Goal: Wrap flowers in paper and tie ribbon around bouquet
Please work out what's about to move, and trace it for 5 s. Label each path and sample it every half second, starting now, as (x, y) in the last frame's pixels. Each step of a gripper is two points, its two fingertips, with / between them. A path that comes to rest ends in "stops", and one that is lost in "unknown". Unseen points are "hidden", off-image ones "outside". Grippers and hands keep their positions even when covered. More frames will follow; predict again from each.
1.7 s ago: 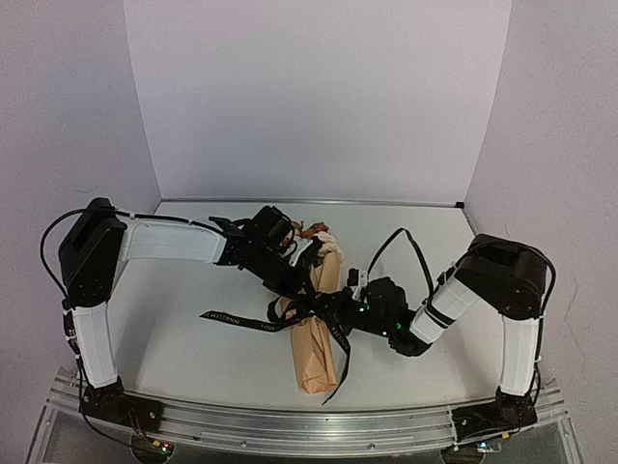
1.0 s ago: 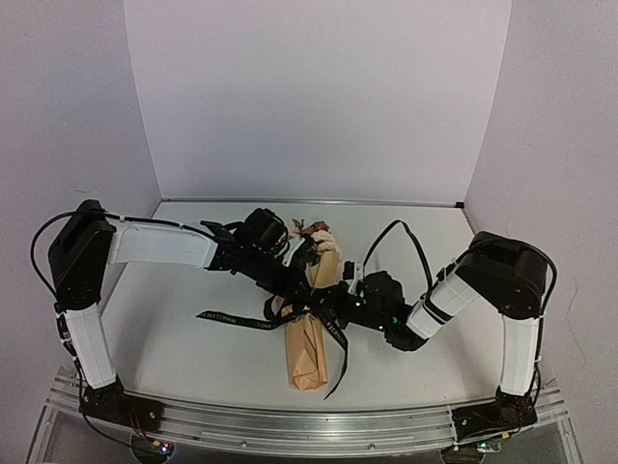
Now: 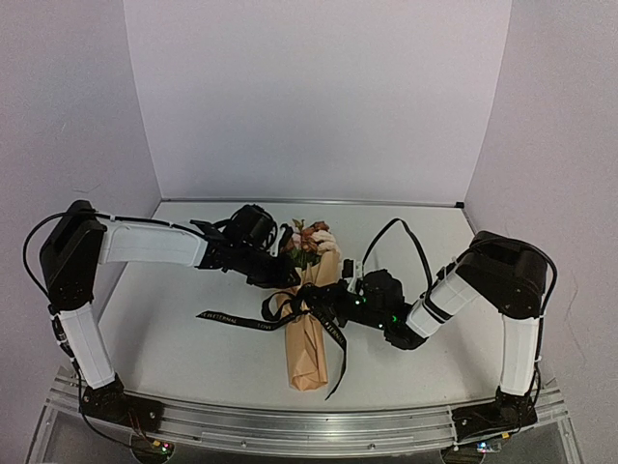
right gripper: (299, 293)/(299, 298) (299, 292)/(299, 297) (298, 292)/(298, 297) (296, 291)/(296, 296) (294, 290)/(294, 294) (291, 289)/(291, 293) stops

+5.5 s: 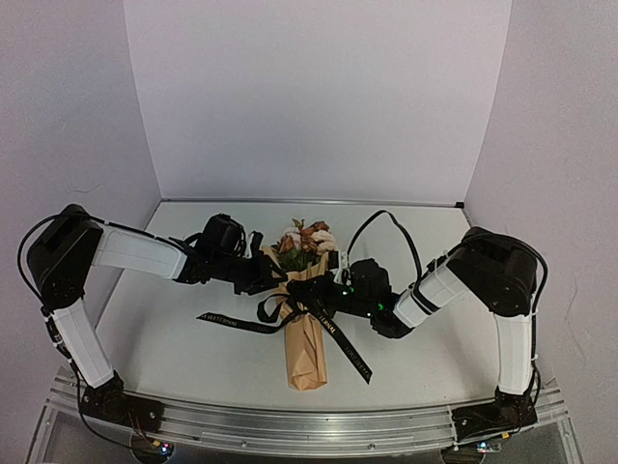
left gripper: (288, 276)/(287, 280) (292, 278)/(290, 282) (296, 280)/(294, 284) (297, 282)/(295, 286) stops
right gripper: (288, 285)/(288, 290) (288, 285)/(288, 290) (288, 285)/(288, 290) (289, 286)/(289, 292) (294, 285)/(294, 295) (301, 284)/(302, 295) (301, 282)/(303, 294) (300, 287)/(301, 293) (304, 288)/(305, 293) (307, 292)/(308, 296) (308, 298)/(309, 303)

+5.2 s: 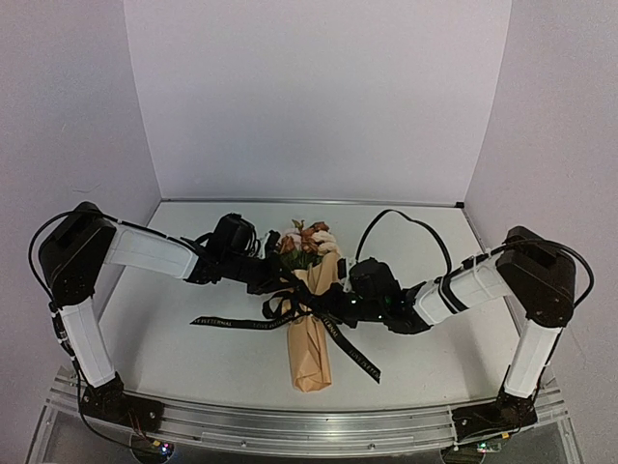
left gripper: (301, 282)/(299, 285) (297, 281)/(295, 284) (294, 279)/(292, 283) (301, 279)/(299, 282) (300, 277)/(299, 280) (300, 276)/(298, 280) (298, 277)/(296, 280) (295, 277)/(294, 280) (295, 277)/(294, 280) (292, 277)/(290, 280) (287, 276)/(285, 279)
right gripper: (308, 301)/(309, 305) (312, 299)/(313, 304) (315, 297)/(316, 302) (316, 296)/(317, 300) (312, 286)/(313, 292) (297, 285)/(299, 293) (297, 290)/(299, 300) (306, 288)/(308, 297) (304, 292)/(306, 301) (308, 293)/(310, 302) (313, 296)/(315, 304)

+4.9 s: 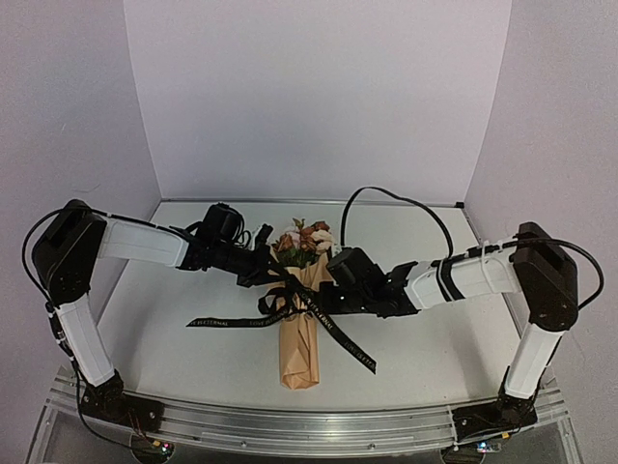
left gripper: (290, 276)/(288, 279) (278, 274)/(276, 277) (273, 283)/(271, 287) (290, 296)/(288, 300) (293, 299)/(291, 303) (294, 303)/(291, 307) (288, 301)/(286, 305) (288, 311)/(285, 315) (287, 312)/(285, 316) (286, 308)/(284, 312) (285, 304)/(283, 308)
right gripper: (312, 294)/(314, 303) (317, 303)/(319, 308) (317, 302)/(318, 308) (315, 297)/(316, 304) (301, 302)/(303, 310) (283, 311)/(285, 321) (273, 320)/(277, 331) (262, 332)/(270, 342) (262, 334)/(269, 342) (266, 332)/(272, 339) (271, 330)/(275, 336)

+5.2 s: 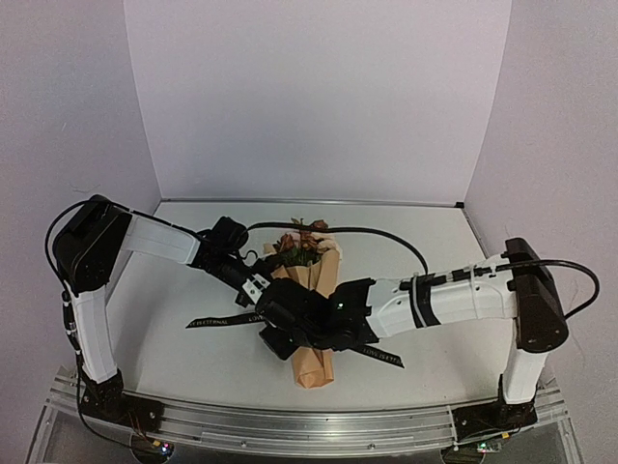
black ribbon with gold lettering: (297, 323) (296, 322) (293, 321) (291, 319) (293, 322) (295, 324) (295, 324) (291, 321) (286, 315) stops
left gripper: (285, 303)/(283, 306) (283, 295)/(281, 299) (276, 293)/(274, 297) (263, 297)/(261, 300) (269, 302)/(267, 306) (276, 306)/(274, 310) (276, 306)/(274, 310) (265, 302)/(263, 305) (252, 294)/(251, 297) (254, 290)/(252, 294) (258, 287)/(256, 291)
right gripper: (272, 329)/(276, 334) (297, 323)/(299, 329) (315, 319)/(317, 325) (329, 318)/(330, 323) (328, 314)/(330, 322) (325, 312)/(329, 324) (325, 328)/(327, 342) (332, 331)/(333, 340) (342, 310)/(343, 315) (343, 311)/(344, 317) (341, 319)/(343, 326)

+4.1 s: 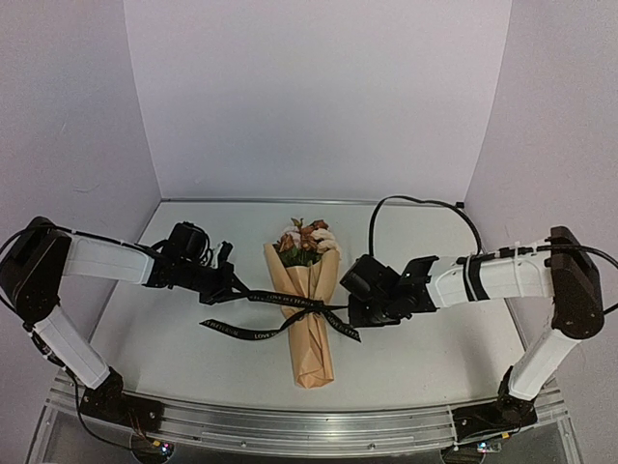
left gripper: (250, 292)/(248, 296) (254, 289)/(252, 293) (259, 286)/(257, 290) (261, 290)/(259, 294) (261, 298)/(259, 303) (262, 305)/(259, 311) (265, 302)/(262, 308) (261, 290)/(259, 295) (256, 278)/(254, 284) (254, 281)/(252, 287) (253, 281)/(251, 288)
right gripper: (344, 305)/(345, 309) (342, 313)/(344, 319) (341, 320)/(342, 328) (338, 324)/(340, 334) (335, 325)/(337, 336) (332, 326)/(334, 337) (328, 326)/(330, 337) (325, 319)/(329, 329) (334, 309)/(338, 317) (340, 310)/(344, 319) (344, 313)/(347, 322)

